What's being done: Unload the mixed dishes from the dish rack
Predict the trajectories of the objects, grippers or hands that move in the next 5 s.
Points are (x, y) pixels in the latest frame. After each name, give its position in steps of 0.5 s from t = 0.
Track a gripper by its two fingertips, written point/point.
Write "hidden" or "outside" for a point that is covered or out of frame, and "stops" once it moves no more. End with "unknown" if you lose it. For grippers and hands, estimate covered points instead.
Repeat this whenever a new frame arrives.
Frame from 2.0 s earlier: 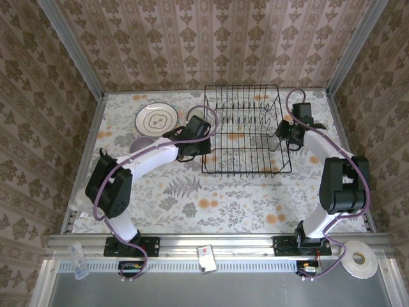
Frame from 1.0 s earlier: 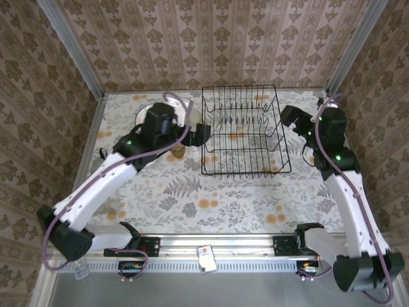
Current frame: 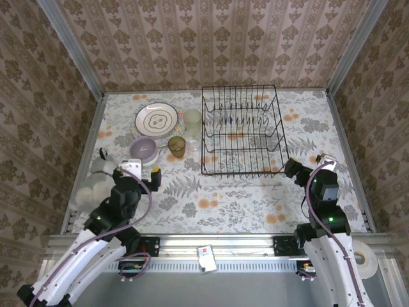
purple bowl: (143, 149) (143, 149) (143, 149) (143, 149) (143, 149) (143, 149) (143, 149) (143, 149) (144, 150) (147, 153) (154, 157)
white bowl: (145, 153) (145, 153) (145, 153) (145, 153) (145, 153) (145, 153) (145, 153) (145, 153) (145, 154) (149, 157) (156, 161)
robot's left gripper: (128, 166)/(154, 167) (118, 162)/(144, 159) (110, 158)/(134, 153) (116, 150)/(139, 148) (114, 146)/(138, 143) (96, 141)/(119, 130) (95, 153)/(114, 137) (109, 142)/(121, 131) (128, 144)/(134, 136) (134, 153)/(139, 145) (142, 154)/(147, 145)
robot's right gripper: (293, 159)/(316, 168) (295, 157)/(318, 165) (294, 157)/(318, 164) (295, 154)/(318, 162) (296, 152)/(320, 160) (298, 152)/(321, 161) (301, 133)/(320, 146) (263, 141)/(284, 147) (249, 148)/(270, 150) stops

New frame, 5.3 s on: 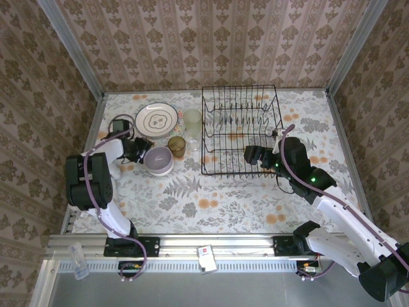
purple bowl: (158, 159) (170, 165) stops
white bowl: (160, 164) (171, 170) stops
robot's left gripper: (148, 156)/(152, 148) (158, 162)/(163, 154) (134, 151)/(144, 140) (112, 154)/(134, 147) (114, 158)/(137, 154) (112, 151)/(135, 148) (117, 150)/(139, 148) (119, 147)/(141, 144) (120, 145)/(143, 143) (118, 147)/(140, 145) (116, 149)/(139, 146)
robot's right gripper: (248, 149)/(269, 151) (248, 150)/(269, 152) (256, 148)/(279, 150) (288, 143)/(314, 149) (300, 147)/(325, 155) (300, 146)/(324, 153) (299, 143)/(323, 150) (294, 143)/(318, 149) (288, 139)/(310, 144) (281, 133)/(304, 136) (279, 131)/(302, 134)

